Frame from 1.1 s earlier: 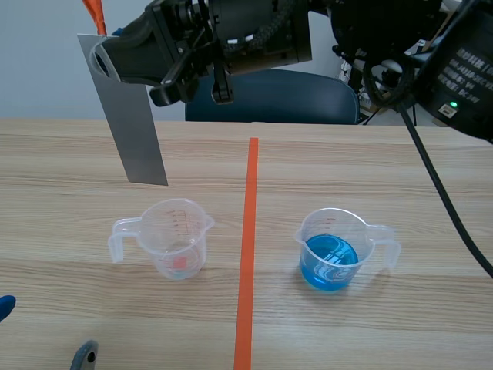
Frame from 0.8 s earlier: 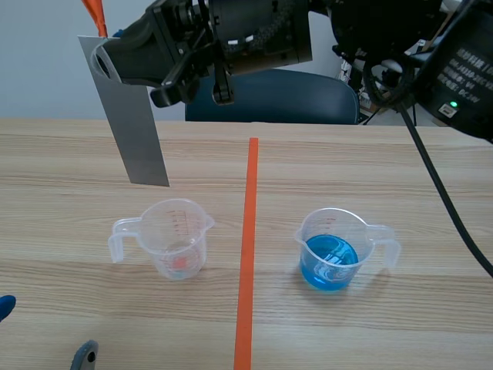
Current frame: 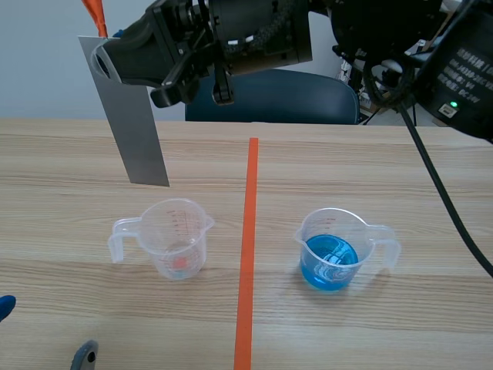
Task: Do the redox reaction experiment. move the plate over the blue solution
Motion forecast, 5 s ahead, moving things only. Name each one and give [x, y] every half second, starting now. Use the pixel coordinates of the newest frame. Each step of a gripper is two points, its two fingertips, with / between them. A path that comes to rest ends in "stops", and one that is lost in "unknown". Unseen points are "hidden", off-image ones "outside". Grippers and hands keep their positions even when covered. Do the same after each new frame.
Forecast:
gray metal plate: [126, 104] [165, 108] [244, 92] [290, 103] [337, 114] [383, 124] [372, 96] [364, 128] stops
robot's left gripper: [15, 307]/[86, 348] outside outside outside outside [54, 151]/[54, 151] [154, 168]/[154, 168] [210, 161]/[210, 161] [245, 156]/[245, 156] [263, 153]/[263, 153] [279, 163]/[279, 163]
robot's right gripper: [107, 55]/[108, 55] [154, 58]/[154, 57] [237, 43]/[237, 42] [330, 44]/[330, 44] [383, 40]/[383, 40] [388, 73]/[388, 73] [387, 43]/[387, 43] [374, 79]/[375, 79] stops

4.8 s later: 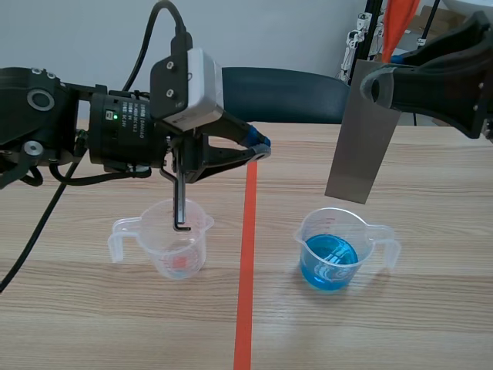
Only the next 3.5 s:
robot's left gripper: [265, 153]/[265, 153] [284, 166]/[284, 166] stops

